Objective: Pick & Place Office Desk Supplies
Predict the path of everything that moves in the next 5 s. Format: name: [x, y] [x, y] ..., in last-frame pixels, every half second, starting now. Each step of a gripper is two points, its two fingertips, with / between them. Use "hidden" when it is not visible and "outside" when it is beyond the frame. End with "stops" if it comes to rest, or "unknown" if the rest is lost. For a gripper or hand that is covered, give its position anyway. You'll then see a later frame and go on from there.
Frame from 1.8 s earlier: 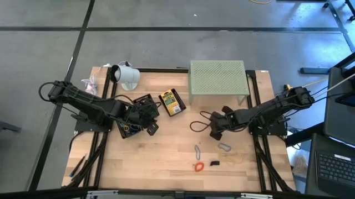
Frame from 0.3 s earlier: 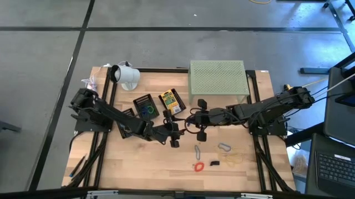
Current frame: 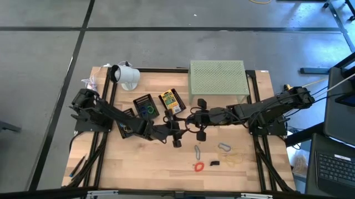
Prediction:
robot's left gripper: [187, 120]/[190, 128] [190, 120]/[192, 126] [191, 123]/[191, 124] [190, 123]/[190, 124] [191, 117]/[191, 118] [178, 109]/[179, 110] [151, 109]/[152, 109] [150, 108]/[152, 110] [150, 108]/[153, 112] [150, 110]/[153, 113] [150, 111]/[153, 115]
robot's right gripper: [184, 121]/[184, 121] [184, 120]/[184, 120] [184, 123]/[184, 122] [193, 123]/[194, 113] [200, 126]/[200, 118] [204, 125]/[205, 118] [208, 117]/[210, 111] [213, 123]/[215, 117] [220, 141]/[220, 136] [221, 145]/[220, 139] [221, 146]/[220, 140]

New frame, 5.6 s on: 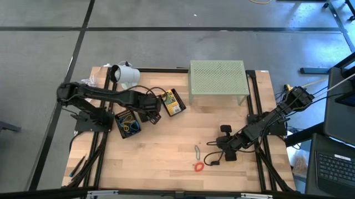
silver carabiner: hidden hidden [194, 121] [183, 124] [184, 126] [184, 126] [183, 126] [183, 126] hidden hidden hidden
robot's left gripper: [150, 110]/[153, 113] [166, 105]/[168, 109] [173, 118]/[174, 123] [178, 121]/[179, 127] [185, 123]/[186, 130] [187, 126]/[188, 131] [187, 129]/[187, 129] [187, 128]/[187, 128] [185, 124]/[185, 124] [150, 123]/[150, 123] [131, 117]/[131, 117]
robot's right gripper: [220, 144]/[220, 144] [212, 138]/[212, 138] [193, 117]/[193, 116] [181, 121]/[181, 121] [181, 122]/[181, 122] [181, 123]/[181, 122] [182, 124]/[181, 122] [195, 127]/[194, 118] [206, 126]/[206, 118] [207, 129]/[208, 123] [208, 129]/[209, 123]

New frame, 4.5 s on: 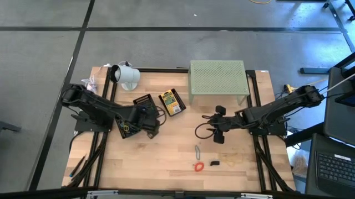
yellow rubber band: [235, 158] [235, 158] [235, 158] [235, 158] [235, 158] [235, 158] hidden hidden hidden [196, 125] [194, 127]
robot's left gripper: [150, 123]/[150, 123] [131, 117]/[131, 117] [125, 120]/[127, 122] [134, 117]/[136, 119] [150, 117]/[153, 120] [152, 117]/[155, 120] [152, 117]/[155, 120] [160, 114]/[162, 117] [174, 121]/[176, 127] [185, 123]/[186, 132] [194, 127]/[194, 136]
robot's right gripper: [207, 129]/[208, 123] [208, 129]/[209, 123] [208, 130]/[209, 123] [222, 147]/[222, 142] [236, 149]/[236, 143] [237, 148]/[237, 142] [237, 145]/[237, 144] [216, 129]/[216, 129] [204, 115]/[204, 115] [195, 116]/[195, 116] [192, 119]/[192, 119]

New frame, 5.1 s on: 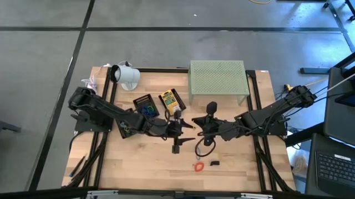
yellow rubber band: [194, 127] [194, 127] [194, 128] [192, 128] [184, 119] hidden hidden hidden hidden hidden hidden
robot's left gripper: [196, 129]/[195, 138] [196, 130]/[196, 134] [196, 132]/[196, 132] [195, 127]/[195, 127] [177, 117]/[177, 117] [146, 113]/[147, 113] [127, 117]/[127, 117] [127, 119]/[128, 120] [134, 123]/[137, 125] [159, 120]/[161, 124] [163, 118]/[165, 122]
robot's right gripper: [192, 119]/[192, 119] [192, 120]/[192, 120] [192, 120]/[192, 119] [203, 128]/[203, 118] [211, 134]/[211, 124] [211, 133]/[211, 122] [211, 132]/[211, 122] [211, 132]/[211, 122] [213, 135]/[213, 125] [218, 150]/[217, 142] [216, 151]/[214, 142]

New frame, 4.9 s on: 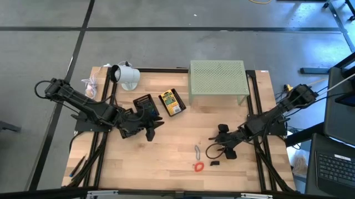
tan rubber band: [224, 154] hidden hidden hidden [195, 138] [194, 137] [192, 135] [191, 133] [190, 132] [187, 133] [169, 125]
robot's left gripper: [163, 119]/[165, 122] [164, 119]/[166, 122] [166, 122]/[167, 125] [168, 120]/[169, 123] [179, 130]/[180, 136] [187, 130]/[187, 138] [190, 128]/[191, 136] [191, 131]/[191, 132] [191, 132]/[191, 132] [190, 128]/[190, 128] [172, 120]/[172, 120]
robot's right gripper: [217, 150]/[215, 142] [214, 148]/[213, 142] [214, 147]/[214, 147] [206, 142]/[206, 142] [197, 133]/[197, 133] [194, 126]/[194, 126] [191, 126]/[191, 126] [191, 126]/[191, 126] [190, 126]/[190, 123] [200, 143]/[199, 131] [207, 146]/[206, 137]

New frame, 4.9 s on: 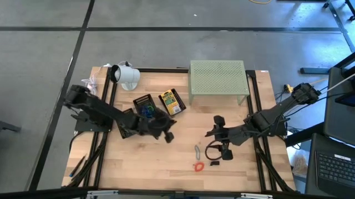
tan rubber band: [175, 125] [145, 124] [133, 122] [130, 121] [129, 123] hidden hidden hidden hidden hidden hidden
small black clip: [215, 163] [215, 163] [215, 163] [215, 163] [215, 163] [215, 163] [215, 163] [215, 163] [215, 163] [213, 160] [208, 144]
robot's left gripper: [177, 122]/[177, 122] [142, 120]/[142, 120] [120, 117]/[121, 118] [119, 109]/[119, 109] [127, 114]/[127, 114] [126, 120]/[129, 122] [132, 121]/[135, 124] [158, 127]/[160, 129] [164, 127]/[166, 129] [164, 126]/[166, 129] [165, 122]/[167, 126]
robot's right gripper: [207, 147]/[206, 137] [207, 146]/[206, 136] [208, 146]/[206, 136] [207, 145]/[206, 136] [207, 142]/[206, 133] [207, 142]/[206, 133] [210, 148]/[209, 139] [218, 164]/[214, 157] [214, 168]/[210, 161] [212, 165]/[212, 164] [207, 149]/[207, 149]

